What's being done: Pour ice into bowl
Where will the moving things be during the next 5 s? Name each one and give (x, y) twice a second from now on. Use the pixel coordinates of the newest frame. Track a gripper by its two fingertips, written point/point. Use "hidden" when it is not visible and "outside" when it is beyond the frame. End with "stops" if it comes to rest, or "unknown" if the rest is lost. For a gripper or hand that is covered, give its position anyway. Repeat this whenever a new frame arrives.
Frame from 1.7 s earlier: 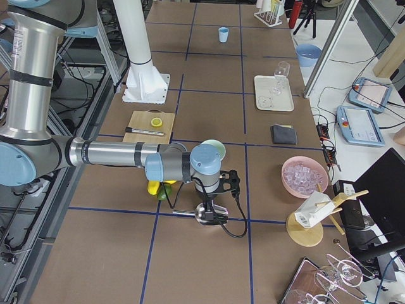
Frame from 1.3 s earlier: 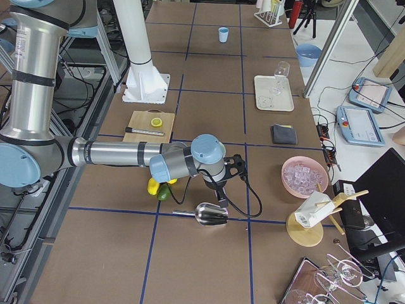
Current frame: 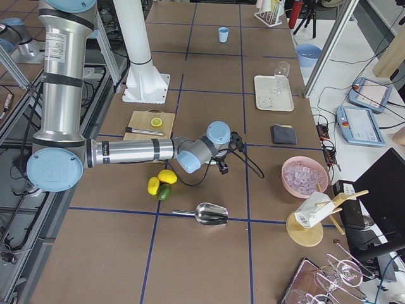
light green bowl: (212, 151) hidden hidden hidden hidden hidden (223, 66) stops
robot's right gripper: (214, 154)/(222, 170) (215, 154)/(223, 169) (217, 155)/(222, 164) (221, 152)/(222, 153) (231, 110)/(232, 110) (228, 81)/(228, 82) (223, 73)/(223, 73) (222, 71)/(222, 74) (234, 70)/(236, 80) (256, 91)/(261, 103) (270, 131)/(281, 145)

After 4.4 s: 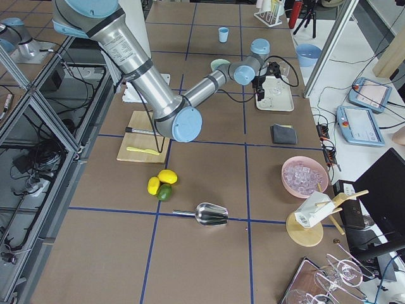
robot's left gripper: outside outside outside outside/(239, 2) (234, 4)/(231, 10) (226, 17)/(224, 23) (221, 22)/(220, 28) (220, 25)/(219, 32) (221, 29)/(220, 36) (221, 31)/(220, 38) (223, 31)/(223, 38)
robot's right gripper: (253, 88)/(258, 100) (270, 125)/(280, 139) (260, 168)/(272, 186) (245, 177)/(255, 196) (242, 178)/(251, 198) stops

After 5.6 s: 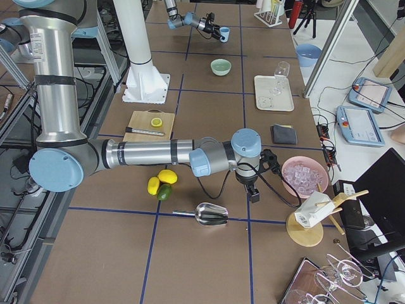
light blue cup: (224, 34) (224, 34) (225, 33) (227, 33) (228, 35) (228, 39) (229, 44) (228, 47) (226, 49) stops
robot's left gripper: (225, 33)/(225, 39) (226, 33)/(226, 40) (227, 35)/(227, 41) (229, 36)/(228, 41) (232, 34)/(230, 40) (236, 39)/(232, 47) (237, 42)/(233, 51) (236, 45)/(232, 54) (235, 46)/(232, 53) (232, 49)/(229, 53) (231, 50)/(229, 53)
robot's right gripper: (242, 179)/(252, 199) (243, 179)/(252, 198) (243, 178)/(252, 198) (243, 179)/(252, 199) (237, 186)/(244, 206) (227, 195)/(233, 216) (225, 197)/(231, 219) stops

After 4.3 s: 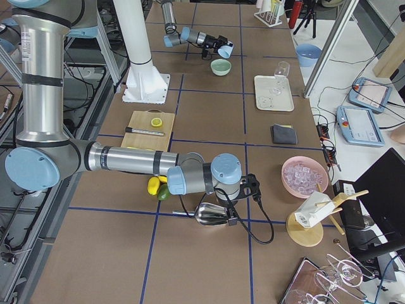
light blue cup: (225, 51) (225, 50) (224, 49) (224, 48) (223, 48) (222, 48) (223, 41) (225, 34) (226, 27) (226, 26) (225, 29)
robot's left gripper: (233, 47)/(230, 53) (231, 50)/(229, 53) (231, 49)/(229, 52) (231, 42)/(229, 50) (229, 48)/(225, 56) (227, 52)/(224, 56) (231, 42)/(229, 45) (229, 32)/(229, 35) (229, 30)/(229, 33) (229, 27)/(230, 31) (227, 31)/(227, 35)

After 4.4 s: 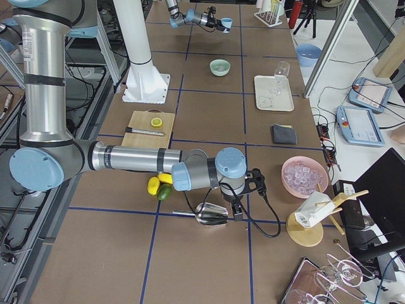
light blue cup: (227, 25) (225, 29) (224, 32) (223, 34) stops
robot's left gripper: (229, 27)/(230, 31) (227, 31)/(228, 35) (226, 33)/(227, 37) (225, 32)/(226, 38) (225, 31)/(225, 36) (227, 25)/(226, 31) (235, 14)/(232, 22) outside/(238, 7) outside outside outside
robot's right gripper: (231, 194)/(237, 216) (231, 194)/(237, 216) (231, 194)/(237, 216) (231, 194)/(237, 216) (231, 194)/(237, 216) (231, 194)/(237, 216) (231, 194)/(237, 216) (231, 193)/(237, 215) (232, 192)/(237, 214) (232, 181)/(238, 202) (237, 159)/(244, 179)

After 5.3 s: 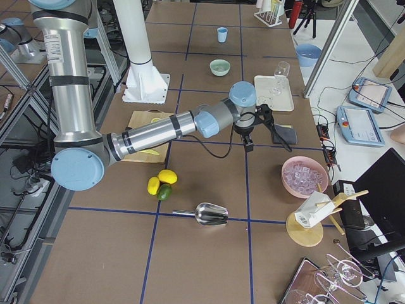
light green bowl: (220, 67) hidden (220, 67) (220, 67) (220, 67) (220, 67) (228, 66) (238, 66) (246, 77) hidden hidden
robot's right gripper: (241, 130)/(247, 148) (237, 88)/(244, 103) (231, 67)/(235, 80) (228, 64)/(230, 74) (223, 70)/(224, 79) (221, 73)/(221, 76) (223, 70)/(223, 70) (239, 73)/(240, 73) (248, 91)/(248, 92) (245, 126)/(245, 127) (230, 161)/(231, 162)

